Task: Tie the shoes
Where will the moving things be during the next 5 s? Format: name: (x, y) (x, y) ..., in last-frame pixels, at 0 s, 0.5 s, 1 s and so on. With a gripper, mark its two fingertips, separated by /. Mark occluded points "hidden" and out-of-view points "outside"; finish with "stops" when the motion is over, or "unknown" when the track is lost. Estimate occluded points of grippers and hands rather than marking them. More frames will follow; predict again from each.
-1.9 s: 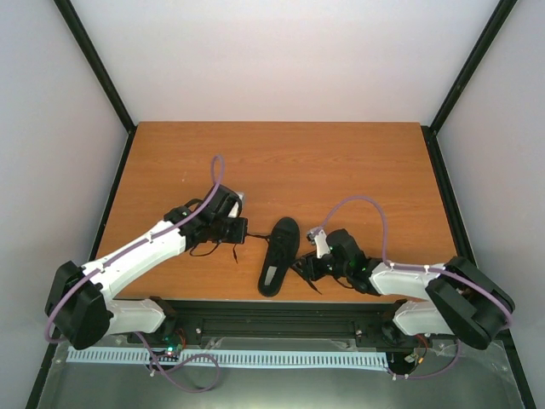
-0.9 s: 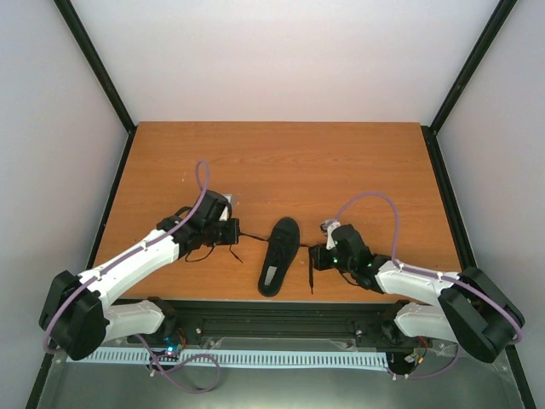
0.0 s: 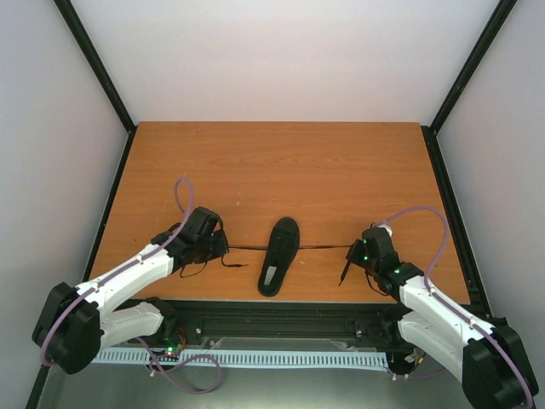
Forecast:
robot's left gripper: (223, 245)/(223, 245) (221, 245)/(221, 245) (221, 252)/(225, 250) (237, 250)/(255, 247) (258, 259)/(276, 258) (262, 263)/(278, 262) (271, 252)/(284, 252) (258, 241)/(277, 245) (256, 236)/(271, 245) (268, 239)/(276, 245) (274, 238)/(275, 238)
robot's right gripper: (356, 246)/(356, 246) (356, 249)/(356, 249) (353, 247)/(354, 248) (331, 236)/(352, 244) (295, 236)/(312, 239) (285, 234)/(299, 237) (288, 226)/(298, 229) (306, 210)/(324, 215) (318, 223)/(338, 229) (317, 225)/(337, 231) (324, 230)/(346, 237)

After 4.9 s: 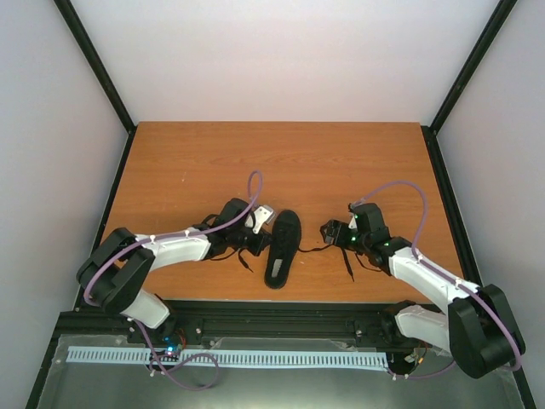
black shoelace: (295, 251) (296, 251) (297, 251) (297, 248) (292, 243) (276, 234) (269, 237) stops
robot's left gripper: (274, 239)/(275, 239) (279, 239)/(279, 239) (280, 240)/(281, 241) (281, 241)/(281, 241) (281, 240)/(281, 240) (279, 240)/(280, 240) (279, 241)/(280, 241) (281, 242)/(281, 242) (282, 242)/(282, 242) (282, 242)/(282, 243) (262, 227)/(274, 232)
robot's right gripper: (322, 229)/(343, 235) (334, 243)/(352, 249) (335, 246)/(346, 250) (344, 249)/(344, 249) (337, 227)/(337, 227) (286, 180)/(286, 180) (280, 196)/(297, 199) (283, 233)/(291, 231) (280, 241)/(284, 239) stops

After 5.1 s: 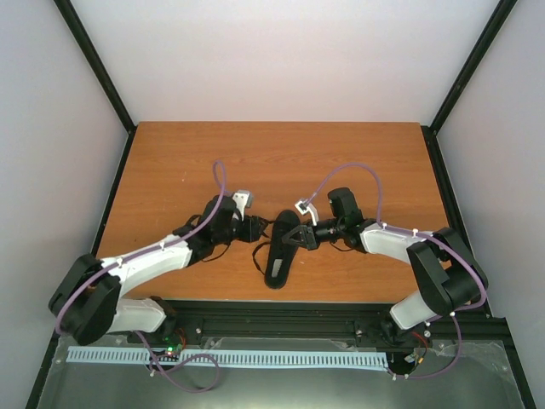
black shoelace: (269, 241) (269, 241) (269, 239) (266, 236) (264, 244) (275, 255) (281, 255) stops
robot's left gripper: (254, 220)/(267, 222) (253, 224)/(264, 223) (258, 219)/(265, 218) (250, 213)/(251, 213) (248, 240)/(249, 240) (286, 272)/(287, 272) (283, 269)/(296, 271) (265, 241)/(277, 246) (278, 231)/(285, 236) (272, 234)/(281, 244) (274, 237)/(281, 245)

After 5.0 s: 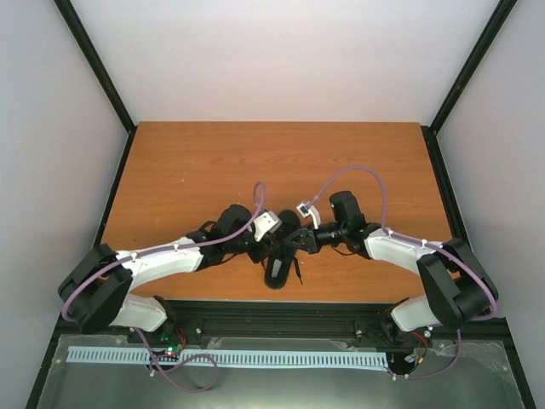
robot's left gripper: (275, 237)/(281, 245) (282, 239)/(283, 240) (279, 240)/(279, 240) (277, 243)/(277, 243) (277, 242)/(277, 243) (274, 247)/(275, 247) (271, 252)/(271, 252) (268, 255)/(268, 255) (266, 256)/(266, 256) (250, 269)/(258, 272) (255, 249)/(268, 253)
robot's right gripper: (284, 242)/(284, 242) (284, 242)/(284, 242) (285, 245)/(295, 238) (281, 262)/(288, 254) (288, 259)/(288, 259) (305, 268)/(310, 266) (292, 262)/(300, 256) (289, 269)/(295, 265) (292, 269)/(292, 269) (294, 255)/(294, 255) (294, 257)/(294, 257)

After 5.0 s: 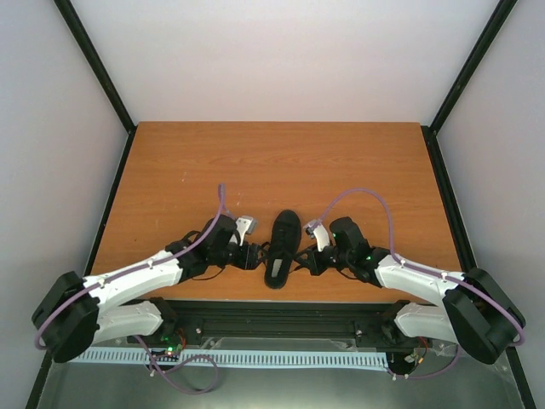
robot's left gripper: (255, 251)/(268, 255) (263, 257)/(268, 258) (265, 264)/(268, 265) (250, 241)/(262, 242) (262, 243)/(273, 245) (269, 244)/(277, 246) (269, 247)/(277, 249) (269, 248)/(277, 250) (267, 243)/(276, 245) (268, 246)/(275, 248) (271, 248)/(278, 250)
robot's right gripper: (294, 257)/(294, 257) (294, 256)/(294, 256) (291, 253)/(291, 253) (290, 254)/(290, 254) (289, 255)/(289, 255) (288, 255)/(288, 255) (286, 255)/(286, 255) stops

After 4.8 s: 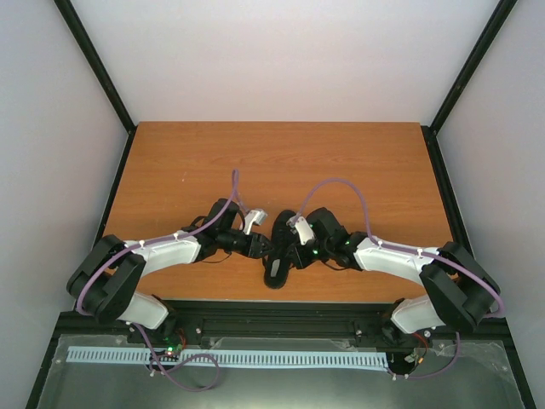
robot's left gripper: (270, 247)/(277, 249) (272, 249)/(278, 251) (274, 248)/(281, 250) (274, 247)/(281, 250) (277, 248)/(282, 250) (278, 250)/(284, 252) (281, 250)/(282, 251) (274, 247)/(274, 247) stops
robot's right gripper: (283, 255)/(283, 255) (283, 256)/(283, 256) (282, 256)/(282, 256) (281, 256)/(281, 256) (281, 256)/(281, 256) (282, 257)/(282, 257) (282, 256)/(282, 256) (284, 252)/(284, 252) (282, 247)/(293, 241) (261, 264)/(273, 256) (262, 264)/(266, 261)

